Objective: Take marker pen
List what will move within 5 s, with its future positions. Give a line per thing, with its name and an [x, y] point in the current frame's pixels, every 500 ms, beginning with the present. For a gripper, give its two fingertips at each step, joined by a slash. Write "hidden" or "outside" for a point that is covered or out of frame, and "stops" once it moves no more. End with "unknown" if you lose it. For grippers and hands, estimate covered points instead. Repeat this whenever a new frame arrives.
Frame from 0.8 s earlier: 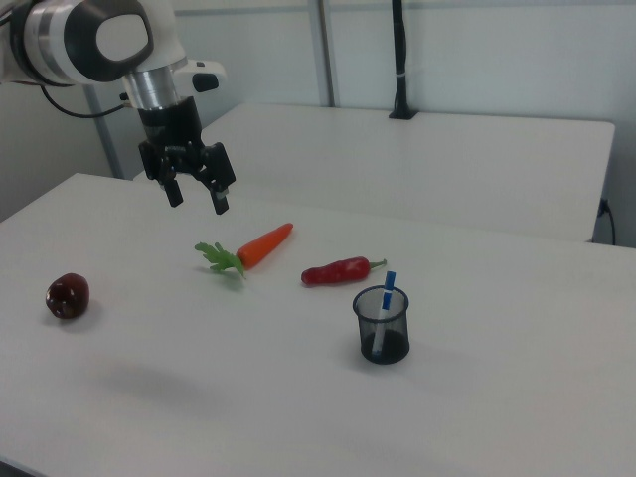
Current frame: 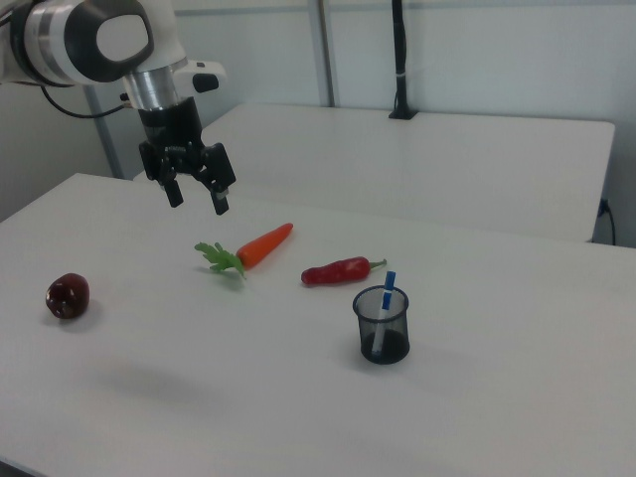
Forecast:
blue and white marker pen: [384, 314] [384, 314] [384, 314] [384, 314] [384, 314] [384, 314] [385, 315] [387, 301] [389, 278] [385, 257] [326, 249]
black robot gripper: [177, 206]/[221, 213] [210, 214]/[254, 225] [277, 236]/[322, 247] [344, 257]/[390, 269] [363, 270]/[399, 280] [376, 280]/[401, 287] [384, 281]/[397, 284] [388, 267]/[397, 269] [390, 243]/[399, 246] [386, 221]/[395, 224] [329, 215]/[338, 218]

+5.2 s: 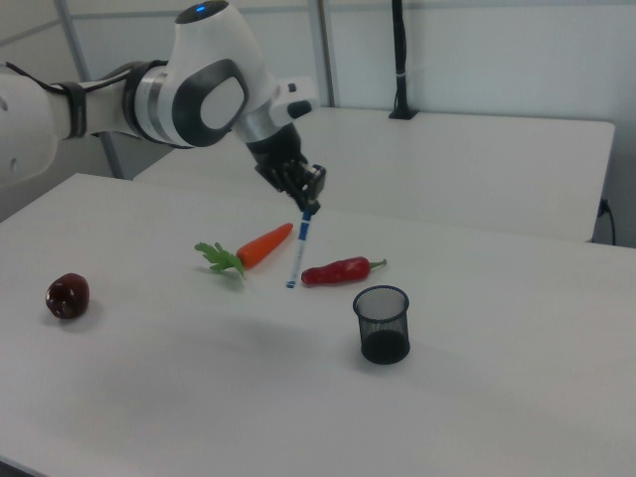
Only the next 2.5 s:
blue and white marker pen: [299, 245] [252, 275] [206, 304] [191, 320] [192, 330] [192, 336]
black robot gripper: [303, 212]/[312, 215] [261, 243]/[269, 245] [219, 274]/[226, 276] [201, 272]/[216, 277] [193, 255]/[222, 263] [189, 243]/[226, 254]

